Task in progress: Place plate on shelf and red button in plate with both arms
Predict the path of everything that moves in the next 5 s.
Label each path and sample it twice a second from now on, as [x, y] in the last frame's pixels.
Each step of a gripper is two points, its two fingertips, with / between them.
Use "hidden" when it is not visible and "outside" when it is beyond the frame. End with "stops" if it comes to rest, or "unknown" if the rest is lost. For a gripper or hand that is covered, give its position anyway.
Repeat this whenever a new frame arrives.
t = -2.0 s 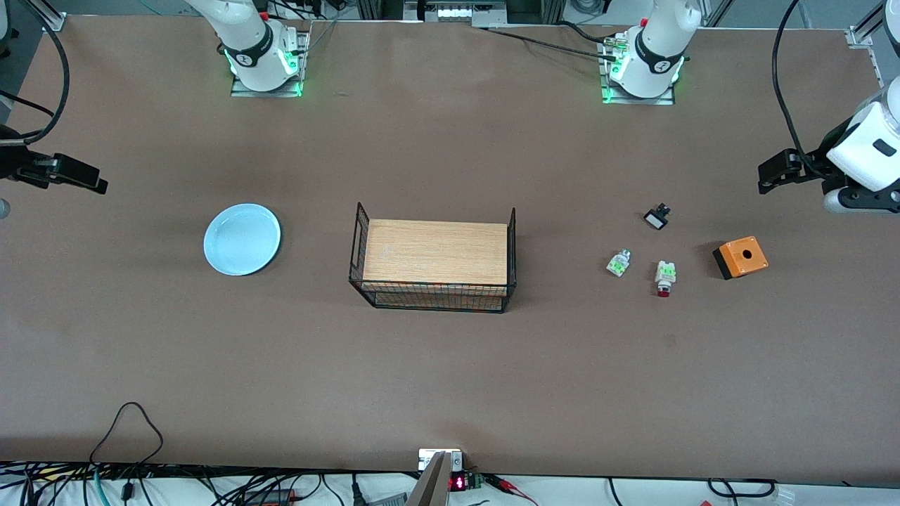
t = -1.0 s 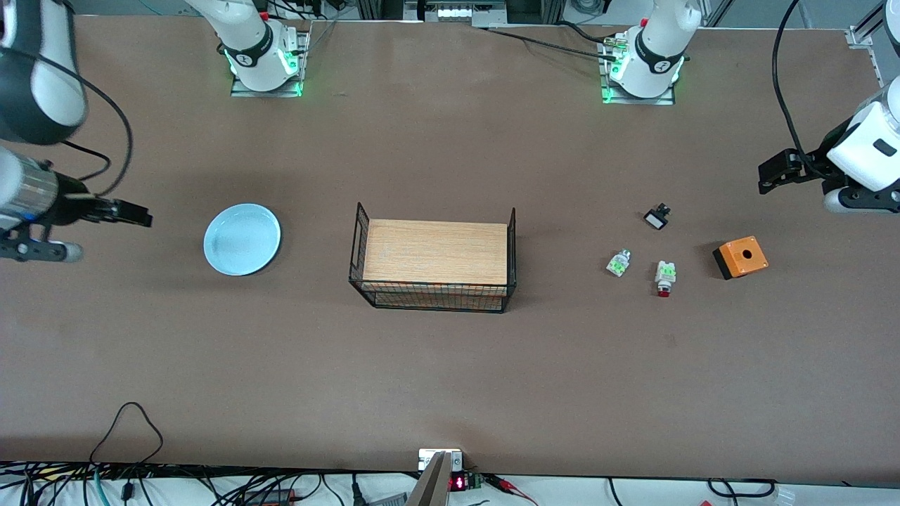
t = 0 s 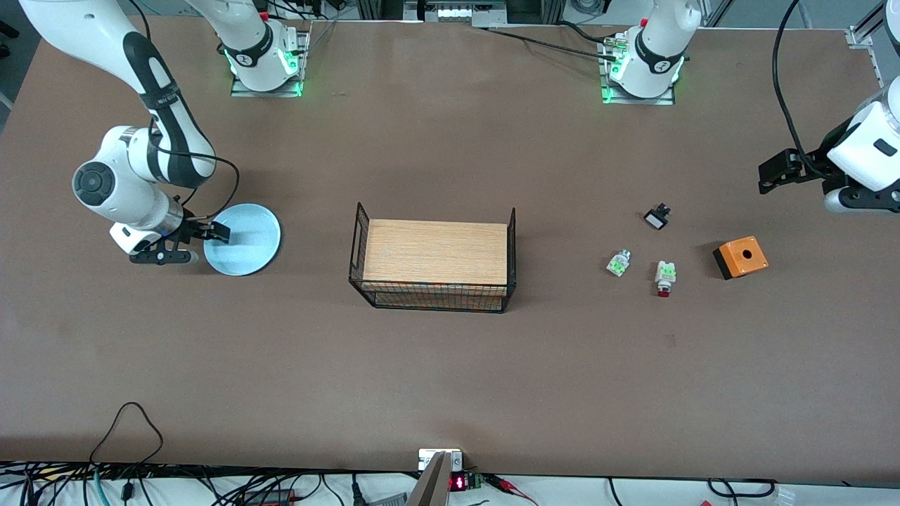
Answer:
light blue plate: [242, 239] [242, 239] [250, 238] [252, 230] [246, 205] [266, 178] [347, 188] [413, 221] [428, 235] [434, 242] [438, 245]
robot's left gripper: [762, 189]/[821, 190] [762, 189]/[821, 190] [761, 189]/[820, 190] [762, 189]/[821, 190] [763, 189]/[822, 190] [765, 186]/[824, 187] [766, 186]/[826, 187] [774, 186]/[835, 186] [761, 184]/[819, 184] [743, 197]/[797, 197] [684, 248]/[729, 254]
robot's right gripper: [189, 240]/[224, 240] [198, 244]/[230, 244] [213, 242]/[219, 242] [212, 227]/[213, 227] [203, 197]/[204, 197] [207, 158]/[208, 158] [311, 152]/[313, 152] [385, 187]/[385, 188] [393, 202]/[393, 203] [406, 212]/[406, 213] [401, 213]/[408, 220]

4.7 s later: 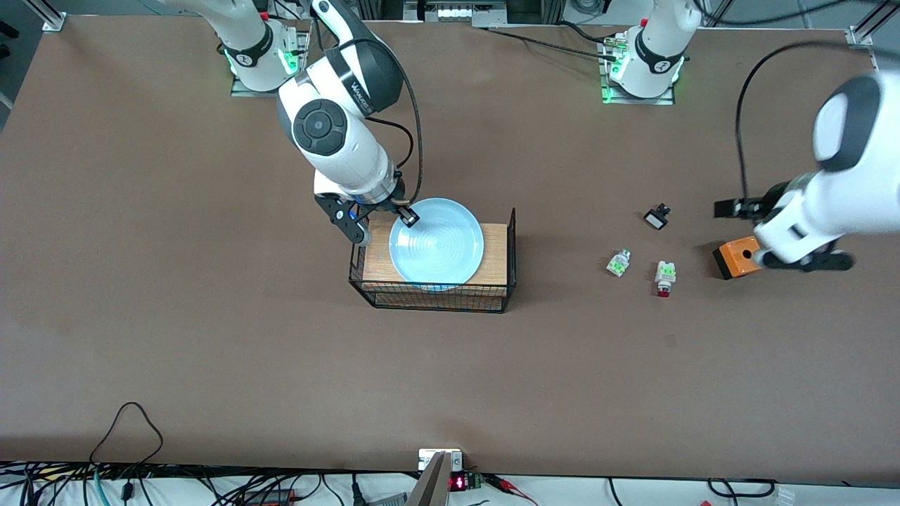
robot's left gripper: [720, 211]/[771, 212] [681, 265]/[723, 274] [664, 275]/[701, 284] [652, 276]/[687, 285] [654, 279]/[669, 283] [667, 278]/[684, 283] [618, 242]/[639, 248] [478, 217]/[500, 221] [432, 241]/[450, 244] [426, 237]/[451, 242] [450, 240]/[495, 246]
robot's right gripper: [405, 213]/[406, 214] [391, 208]/[405, 223] [298, 179]/[331, 211] [140, 199]/[187, 218] [53, 207]/[106, 211] [58, 193]/[110, 196] [58, 186]/[110, 188] stops

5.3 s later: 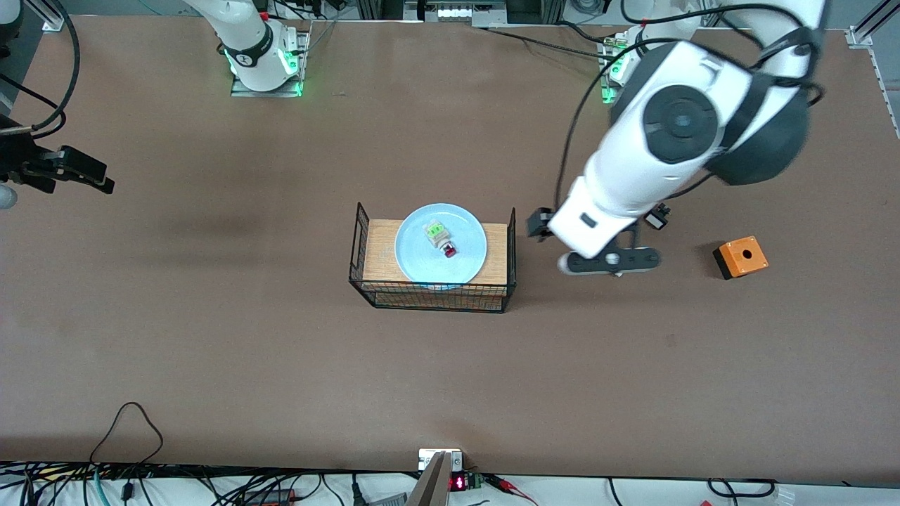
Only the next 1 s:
robot's left gripper: [543, 235]/[594, 232] [654, 221]/[710, 219] [728, 191]/[787, 193]

